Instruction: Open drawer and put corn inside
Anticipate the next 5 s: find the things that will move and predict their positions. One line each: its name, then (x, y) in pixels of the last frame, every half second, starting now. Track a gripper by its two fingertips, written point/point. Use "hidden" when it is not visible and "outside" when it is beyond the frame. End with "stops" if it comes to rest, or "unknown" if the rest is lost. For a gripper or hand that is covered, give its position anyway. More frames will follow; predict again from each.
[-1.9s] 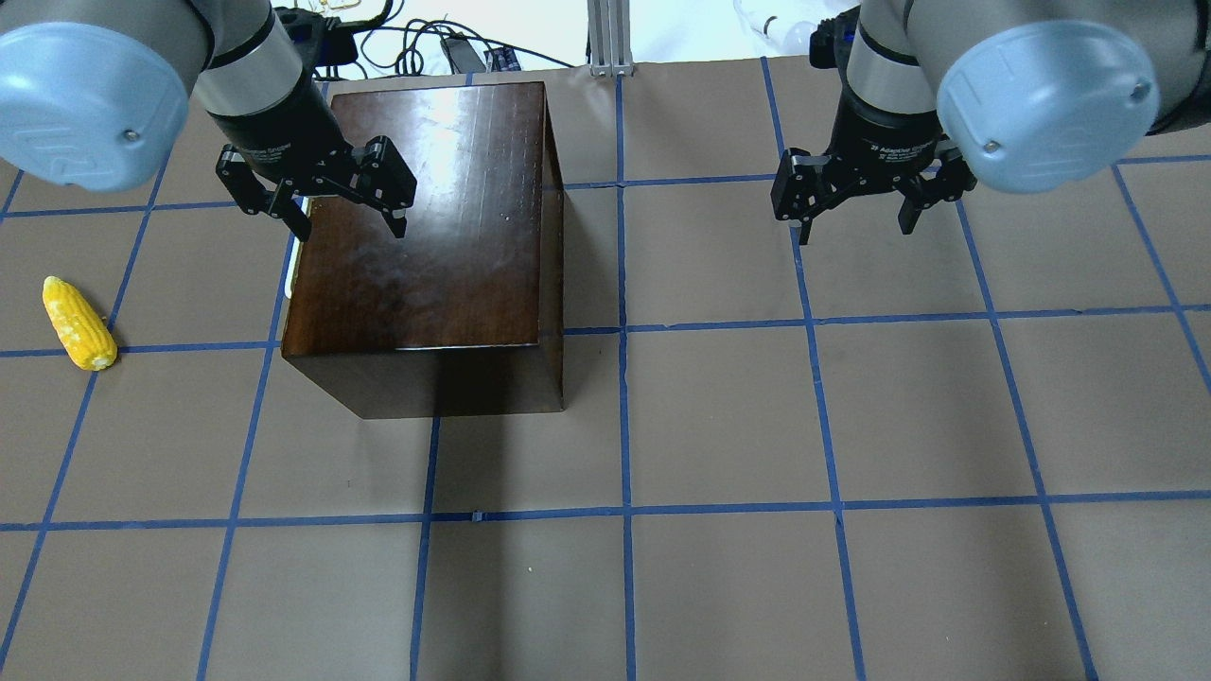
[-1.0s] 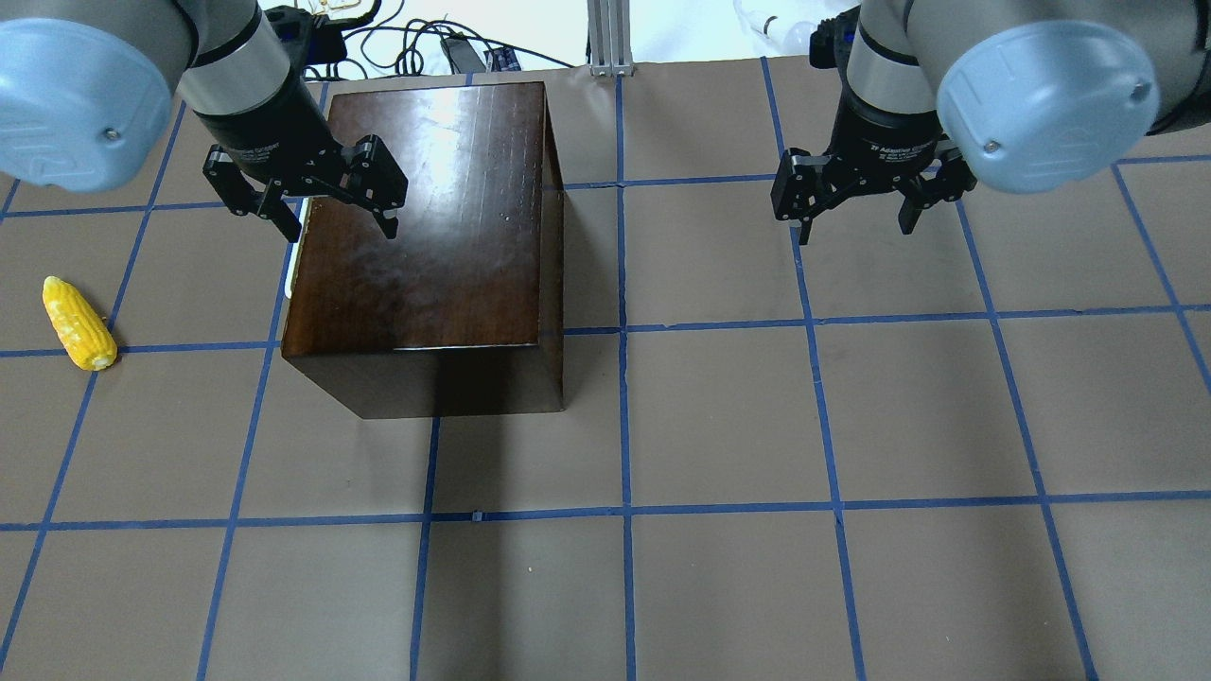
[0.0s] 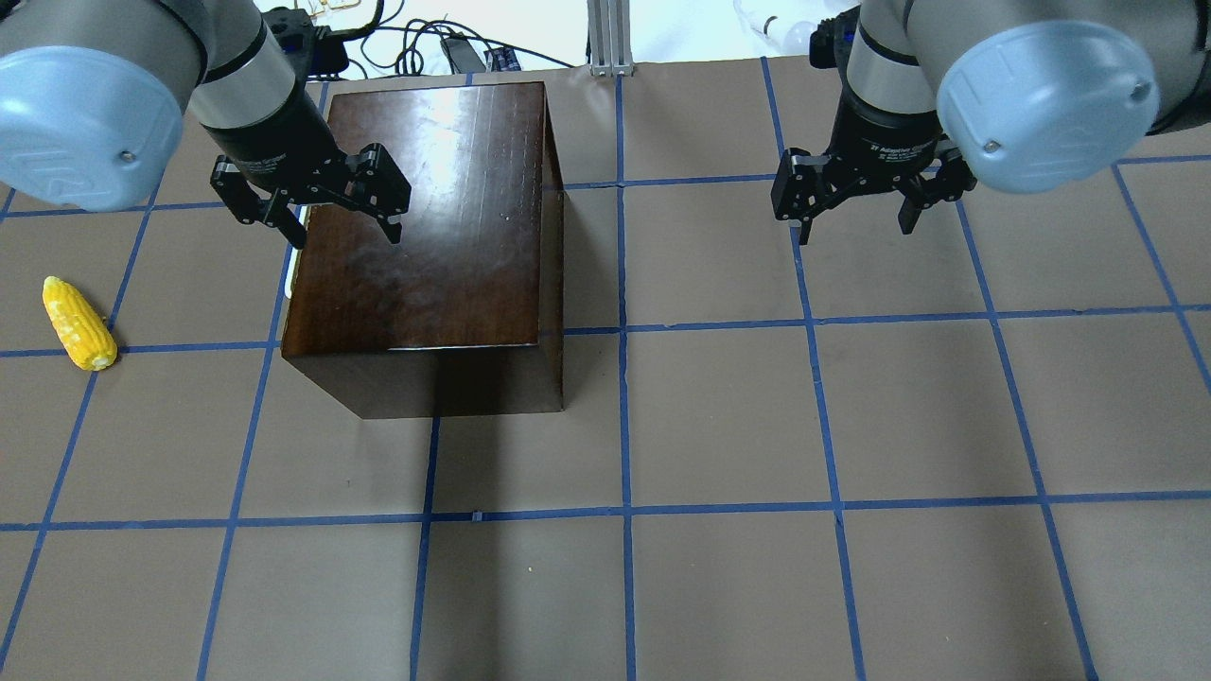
robot's left gripper: (307, 242)/(394, 236) (307, 240)/(394, 235) (309, 227)/(394, 222) (282, 212)/(368, 204) (201, 194)/(286, 177) (157, 194)/(231, 179) (193, 209)/(257, 198) (236, 227)/(291, 215) (252, 238)/(304, 225) (259, 247)/(310, 234) (266, 256)/(316, 243)

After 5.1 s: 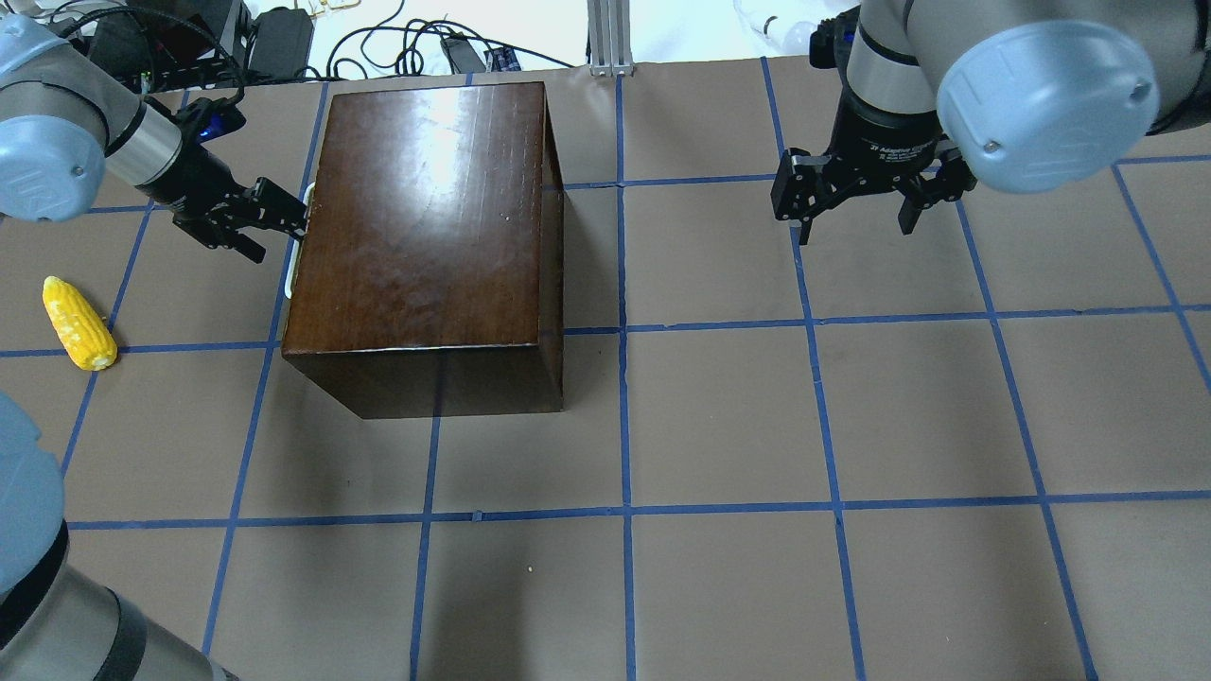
wooden drawer with white handle: (378, 248) (375, 248) (364, 248) (352, 248) (337, 248) (323, 250) (315, 250) (306, 251) (292, 253) (279, 254) (272, 255)
robot's left gripper: (267, 257)/(316, 245) (266, 261)/(314, 251) (253, 260)/(301, 249) (237, 258)/(286, 247) (222, 260)/(270, 249) (209, 260)/(256, 249) (195, 261)/(242, 250) (184, 258)/(232, 250) (171, 262)/(219, 254) (155, 266)/(204, 258) (132, 255)/(183, 248)

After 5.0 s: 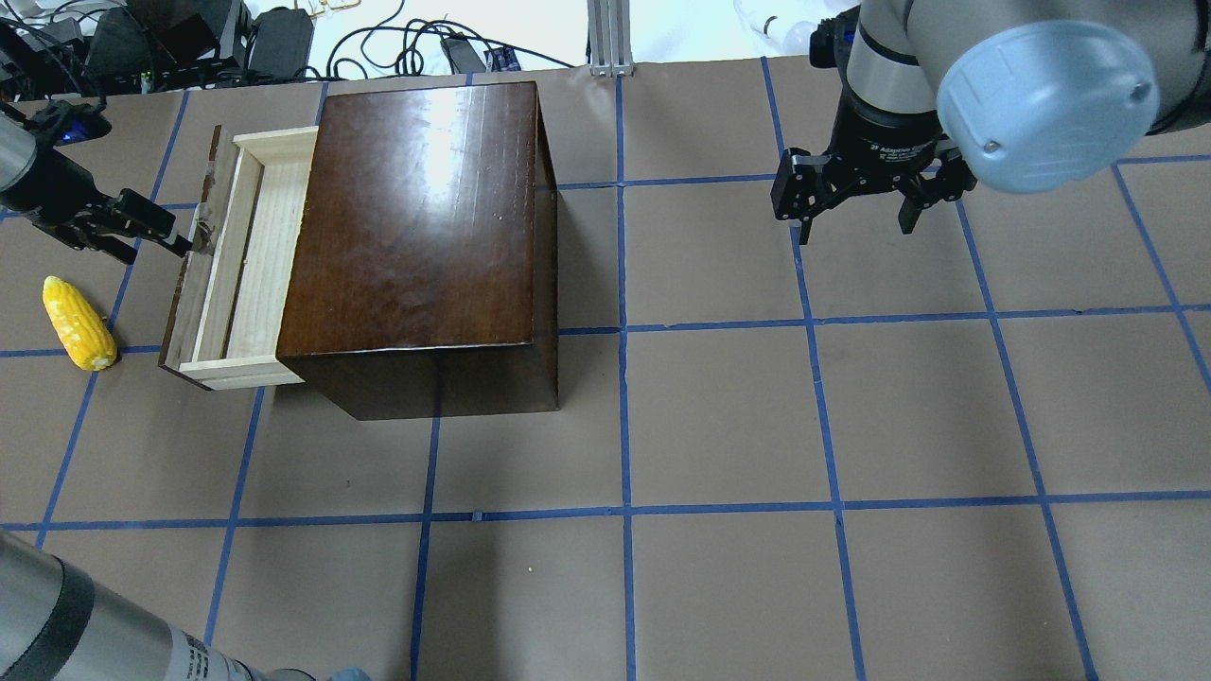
yellow corn cob: (78, 323) (78, 323) (78, 323) (78, 323) (78, 323) (78, 323) (78, 323) (71, 305) (49, 262) (47, 194) (106, 155)
robot's left gripper: (136, 258)/(187, 251) (71, 225)/(131, 218) (15, 247)/(85, 226) (9, 292)/(76, 261) (23, 321)/(87, 288) (42, 336)/(103, 302) (54, 338)/(105, 307) (62, 320)/(80, 309) (41, 267)/(58, 258) (29, 197)/(46, 191) (105, 159)/(122, 155)

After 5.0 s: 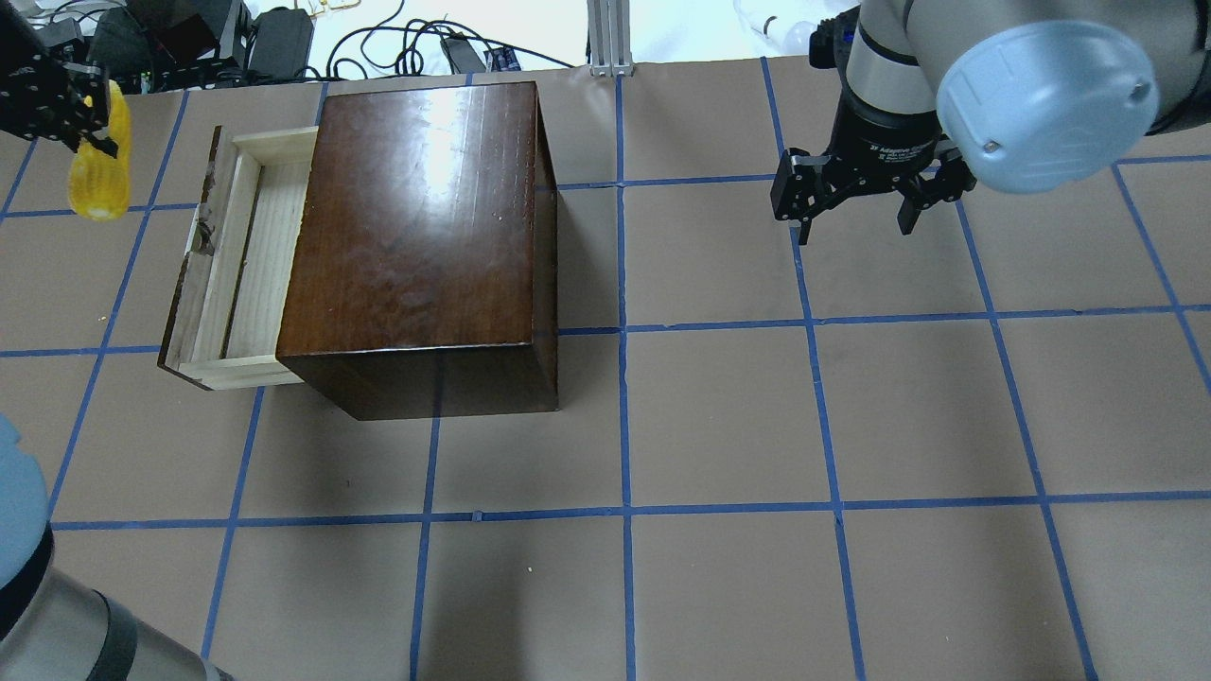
yellow corn cob: (100, 153) (174, 180) (229, 206) (247, 219) (275, 226) stops
robot's left gripper: (95, 159)/(112, 155) (193, 178)/(209, 175) (226, 213)/(241, 211) (243, 225)/(257, 223) (275, 232)/(288, 229) (242, 223)/(294, 213) (198, 201)/(271, 187) (188, 138)/(272, 133) (231, 143)/(321, 146) (275, 192)/(368, 189) (289, 233)/(382, 227)

